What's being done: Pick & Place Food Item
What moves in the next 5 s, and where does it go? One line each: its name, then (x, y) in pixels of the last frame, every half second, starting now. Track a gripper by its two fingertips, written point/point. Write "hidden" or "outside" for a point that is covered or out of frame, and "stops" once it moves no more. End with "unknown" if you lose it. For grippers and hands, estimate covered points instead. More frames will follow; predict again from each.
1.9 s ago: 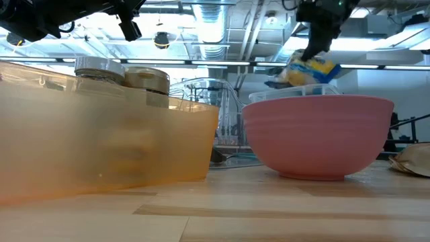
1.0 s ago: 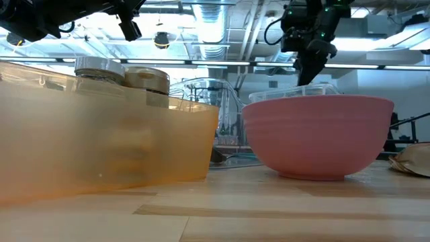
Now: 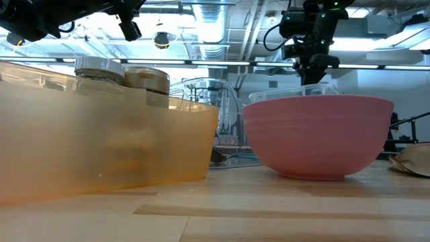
robot's right gripper: (302, 97)/(302, 97) (300, 96)/(300, 96) (300, 95)/(299, 96) (297, 81)/(298, 84) (305, 23)/(308, 33) (334, 22)/(341, 34) (374, 24)/(388, 39) (401, 25)/(415, 41) outside outside outside

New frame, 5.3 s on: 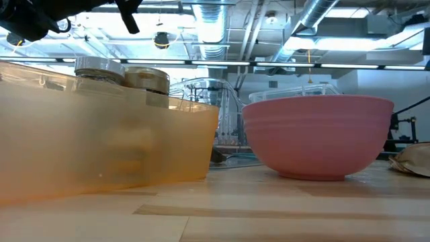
brown snack pouch: (421, 160) (421, 160) (421, 159) (416, 159) (414, 157) (408, 116) (398, 57) hidden hidden hidden hidden

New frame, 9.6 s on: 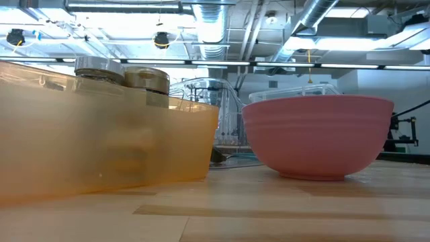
brown snack pouch: hidden (11, 37) (28, 62) (44, 83) (60, 97) (74, 105) stops
robot's left gripper: outside outside (26, 38)/(26, 38) (67, 67)/(67, 67) (75, 84)/(76, 83) (76, 79)/(92, 72) (85, 37)/(111, 16) outside outside outside outside

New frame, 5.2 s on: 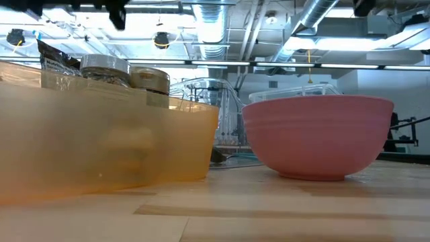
robot's left gripper: outside (124, 19)/(124, 19) (115, 37)/(115, 37) (112, 54)/(112, 54) (113, 56)/(112, 55) (113, 55)/(112, 55) (113, 58)/(113, 58) stops
robot's right gripper: outside outside outside outside outside (369, 20)/(369, 20) (367, 40)/(367, 40) (351, 51)/(351, 51) stops

